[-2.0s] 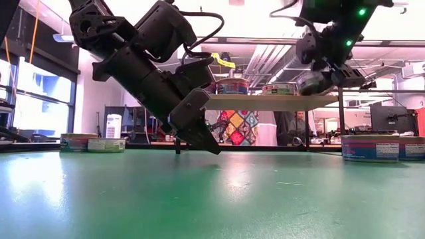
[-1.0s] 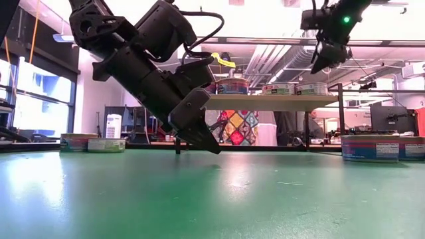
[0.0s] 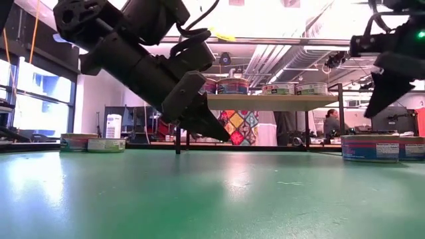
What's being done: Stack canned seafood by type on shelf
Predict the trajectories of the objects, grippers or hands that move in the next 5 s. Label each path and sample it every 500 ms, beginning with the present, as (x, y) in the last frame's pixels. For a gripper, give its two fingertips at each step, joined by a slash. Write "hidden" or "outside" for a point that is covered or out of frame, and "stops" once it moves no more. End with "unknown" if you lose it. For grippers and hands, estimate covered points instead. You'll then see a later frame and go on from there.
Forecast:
blue and pink salmon can: (370, 148) (330, 136) (283, 134) (272, 133) (266, 133) (269, 134) (279, 135) (281, 135) (284, 135) stops
robot's left gripper: (228, 137)/(228, 137) (233, 115)/(233, 115) (231, 86)/(231, 86) (229, 121)/(229, 121) (229, 125)/(229, 125) (269, 129)/(269, 129) (273, 116)/(273, 116) (210, 145)/(210, 145) (200, 160)/(200, 160) (207, 154)/(207, 154) (207, 154)/(207, 154)
robot's right gripper: (367, 117)/(369, 116) (323, 151)/(323, 151) (283, 82)/(283, 82) (309, 128)/(308, 129) (269, 115)/(270, 116) (310, 75)/(308, 78) (306, 81)/(303, 87) (270, 67)/(268, 74) (256, 113)/(262, 114) (267, 122)/(267, 121) (287, 94)/(270, 95)

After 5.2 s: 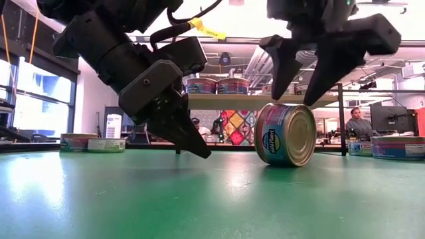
blue and pink salmon can: (285, 135) (283, 132) (267, 120) (242, 101) (217, 82) (204, 78) stops
robot's left gripper: (208, 154)/(208, 154) (208, 153)/(208, 153) (157, 148)/(157, 148) (140, 145)/(140, 145) (142, 144)/(142, 144) (142, 144)/(142, 144) (142, 144)/(142, 144) (149, 136)/(149, 136) (110, 109)/(110, 109) outside (31, 128)/(31, 128)
robot's right gripper: (304, 107)/(276, 101) (293, 127)/(267, 123) (226, 52)/(220, 46) (204, 55)/(206, 49) (203, 77)/(203, 70) (199, 71)/(201, 60) (199, 61)/(203, 55) (195, 35)/(198, 36) (236, 46)/(230, 50) (250, 62)/(246, 65) (247, 60)/(242, 62)

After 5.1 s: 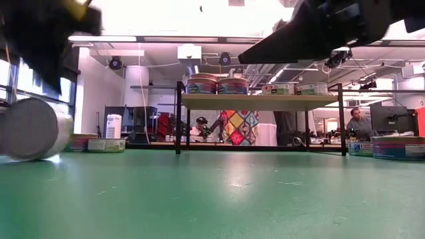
green tuna can: (35, 129) (52, 138) (69, 147) (79, 152) (82, 150) (102, 140) (117, 134) (140, 133) (148, 133) (147, 133) (144, 133)
robot's left gripper: (65, 103)/(65, 103) (78, 86)/(78, 86) (85, 127)/(85, 127) (135, 130)/(135, 130) (104, 136)/(104, 136) (121, 139)/(121, 139) (120, 143)/(120, 143) (120, 147)/(120, 147) (133, 136)/(133, 136) (150, 122)/(150, 122) (157, 120)/(157, 120)
robot's right gripper: (243, 59)/(239, 61) (236, 64)/(233, 68) (233, 63)/(231, 67) (226, 57)/(225, 63) (226, 55)/(225, 63) (209, 42)/(208, 50) (143, 92)/(143, 83) (147, 112)/(145, 97) (163, 115)/(161, 107) (150, 104)/(145, 96) (162, 114)/(157, 107)

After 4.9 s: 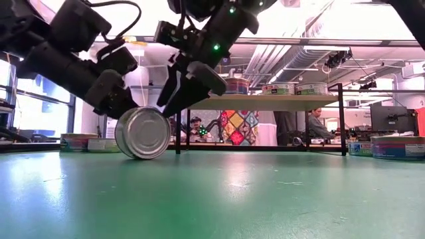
green tuna can: (143, 133) (145, 133) (148, 133) (171, 112) (205, 81) (237, 57) (257, 64) (279, 69) (292, 71) (296, 79) (297, 84)
robot's left gripper: (154, 123)/(154, 123) (157, 115)/(157, 115) (129, 129)/(129, 129) (120, 154)/(120, 154) (125, 154)/(125, 154) (125, 154)/(125, 154) (125, 152)/(125, 152) (126, 152)/(126, 152) stops
robot's right gripper: (165, 116)/(160, 107) (153, 115)/(149, 110) (149, 124)/(146, 122) (168, 87)/(166, 83) (222, 28)/(222, 23) (237, 52)/(236, 47) (261, 60)/(261, 56) (280, 71)/(280, 67) (288, 70)/(287, 67) (293, 79)/(292, 74) (292, 83)/(292, 78)

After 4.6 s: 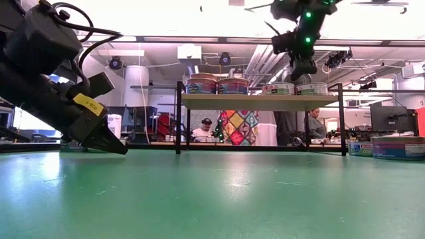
blue and pink salmon can: hidden hidden hidden hidden hidden hidden hidden (371, 151) (371, 151) (272, 149) (252, 149)
robot's left gripper: (126, 151)/(126, 151) (128, 149)/(128, 149) (128, 149)/(128, 149) (129, 149)/(129, 149) (136, 141)/(136, 141) (144, 131)/(144, 131) (145, 131)/(145, 131) (149, 126)/(149, 126) (204, 95)/(204, 95) (228, 108)/(228, 108) (222, 145)/(222, 145)
robot's right gripper: (292, 79)/(291, 74) (291, 83)/(291, 78) (296, 87)/(294, 80) (291, 55)/(291, 51) (379, 67)/(368, 76) outside outside (357, 58)/(350, 66) outside (295, 105)/(295, 105) (323, 109)/(313, 112)

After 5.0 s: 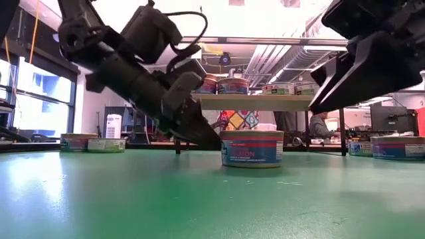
blue and pink salmon can: (252, 149) (252, 149) (252, 149) (252, 148) (252, 144) (254, 139) (254, 136) (253, 136) (250, 136) (255, 136) (264, 135)
robot's left gripper: (222, 145)/(222, 145) (232, 114)/(232, 114) (230, 136)/(230, 136) (244, 121)/(244, 121) (242, 138)/(242, 138) (236, 148)/(236, 148) (247, 128)/(247, 128) (241, 130)/(241, 130) (244, 124)/(244, 124) (245, 123)/(245, 123) (235, 131)/(235, 131)
robot's right gripper: (323, 109)/(313, 112) (293, 110)/(284, 112) (293, 110)/(283, 111) (292, 108)/(282, 110) (295, 109)/(283, 109) (272, 101)/(261, 87) (278, 119)/(262, 106) (279, 130)/(258, 118) (273, 103)/(252, 94) (255, 109)/(238, 104) (258, 133)/(244, 129)

